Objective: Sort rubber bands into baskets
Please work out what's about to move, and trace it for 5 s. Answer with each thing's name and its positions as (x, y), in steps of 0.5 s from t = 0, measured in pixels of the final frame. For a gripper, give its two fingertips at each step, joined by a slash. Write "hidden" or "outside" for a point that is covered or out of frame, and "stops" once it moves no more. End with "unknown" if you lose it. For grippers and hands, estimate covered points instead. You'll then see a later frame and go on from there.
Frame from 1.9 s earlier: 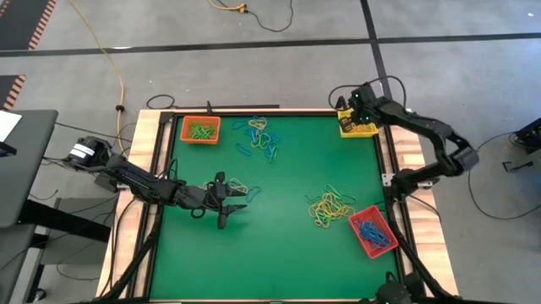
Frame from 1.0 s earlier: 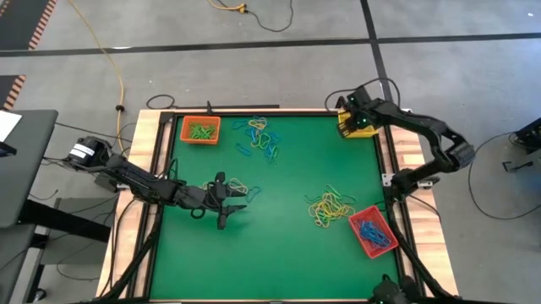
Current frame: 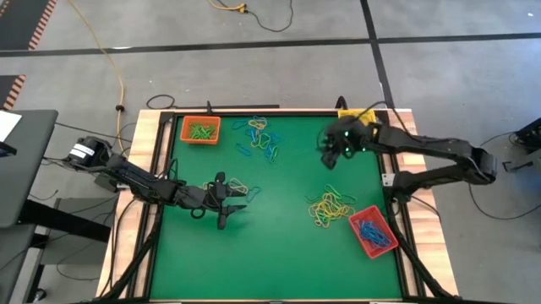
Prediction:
robot's right gripper: (317, 149)/(321, 142) (290, 181)/(291, 172) (284, 204)/(283, 194) (284, 205)/(283, 195) (279, 203)/(278, 193) (278, 205)/(277, 194) (281, 206)/(280, 196) (300, 205)/(301, 196) (303, 197)/(305, 189) (288, 188)/(290, 180) (273, 171)/(276, 164)

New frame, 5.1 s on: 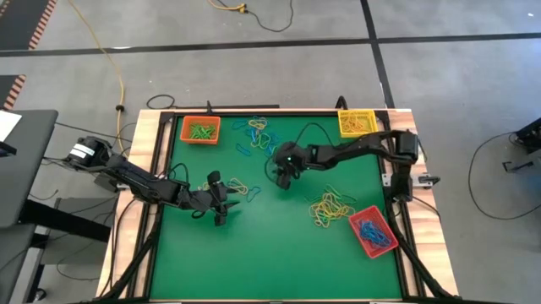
robot's right gripper: (273, 170)/(275, 163) (269, 156)/(272, 149) (268, 155)/(268, 154) (269, 155)/(270, 153) (268, 158)/(272, 150) (269, 153)/(270, 152) (270, 151)/(271, 148) (269, 153)/(273, 147) (272, 153)/(272, 153) (269, 152)/(270, 151) (267, 159)/(270, 151)

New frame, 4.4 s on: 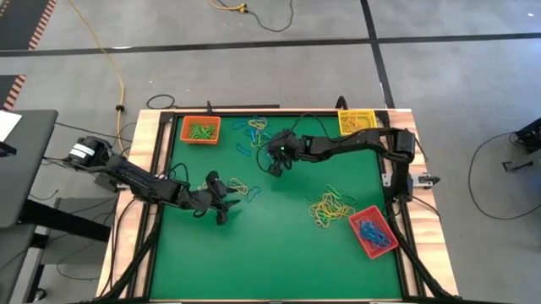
blue rubber band: hidden hidden hidden hidden (284, 169) (287, 179) hidden hidden hidden (366, 233) hidden
blue rubber band: hidden hidden hidden hidden (284, 171) (288, 183) stops
robot's right gripper: (268, 152)/(268, 152) (266, 157)/(270, 149) (268, 155)/(268, 155) (275, 155)/(275, 155) (283, 174)/(284, 171) (286, 185)/(287, 176) (306, 195)/(306, 195) (342, 218)/(342, 218) (370, 224)/(371, 224) (374, 229)/(378, 223) (368, 230)/(376, 219)

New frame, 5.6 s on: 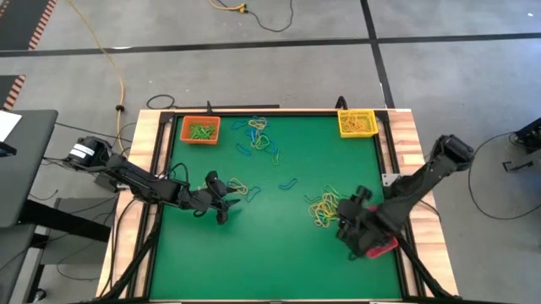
blue rubber band: (288, 184) (288, 184) (288, 184) (288, 184) (299, 197) (316, 207) hidden (365, 229) (366, 230) (367, 231) hidden
robot's right gripper: (335, 214)/(341, 202) (299, 200)/(302, 188) (285, 191)/(287, 181) (283, 190)/(283, 189) (294, 198)/(294, 198) (333, 214)/(333, 214) (362, 226)/(362, 225) (375, 229)/(376, 227) (372, 229)/(375, 224) (362, 227)/(367, 217) (332, 204)/(337, 192)

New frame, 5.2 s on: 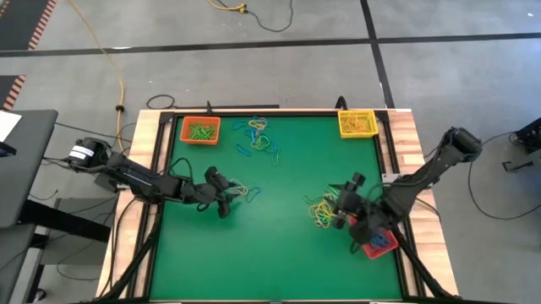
blue rubber band: hidden hidden hidden hidden hidden hidden (244, 194) (252, 203) (264, 219) (264, 222) (261, 225)
robot's left gripper: (236, 186)/(240, 194) (224, 179)/(228, 187) (203, 188)/(209, 194) (202, 189)/(208, 195) (202, 191)/(205, 194) (212, 194)/(212, 194) (241, 188)/(241, 188) (257, 209)/(257, 209) (265, 226)/(265, 226) (266, 228)/(266, 228) (262, 233)/(262, 233)
robot's right gripper: (323, 196)/(329, 185) (311, 191)/(316, 179) (310, 192)/(315, 181) (309, 192)/(314, 181) (309, 192)/(314, 181) (309, 193)/(314, 181) (303, 197)/(308, 185) (291, 205)/(293, 192) (270, 220)/(270, 206) (263, 226)/(262, 212) (266, 225)/(264, 214)

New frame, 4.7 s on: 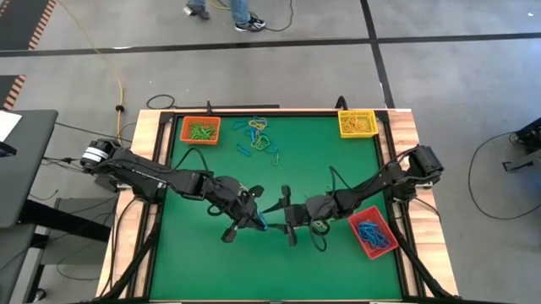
blue rubber band: (263, 222) (260, 227) (261, 228) (263, 228) (264, 229) hidden hidden (363, 228) stops
robot's left gripper: (265, 230)/(265, 230) (260, 235)/(260, 235) (263, 234)/(263, 234) (268, 235)/(268, 235) (267, 235)/(267, 235) (266, 225)/(263, 232) (259, 202)/(258, 212) (255, 200)/(255, 210) stops
robot's right gripper: (264, 225)/(262, 212) (266, 225)/(265, 214) (265, 229)/(262, 218) (264, 232)/(262, 222) (264, 228)/(264, 226) (271, 219)/(271, 219) (315, 211)/(315, 211) (363, 219)/(363, 219) (375, 223)/(375, 222) (377, 227)/(379, 223) (375, 230)/(381, 219)

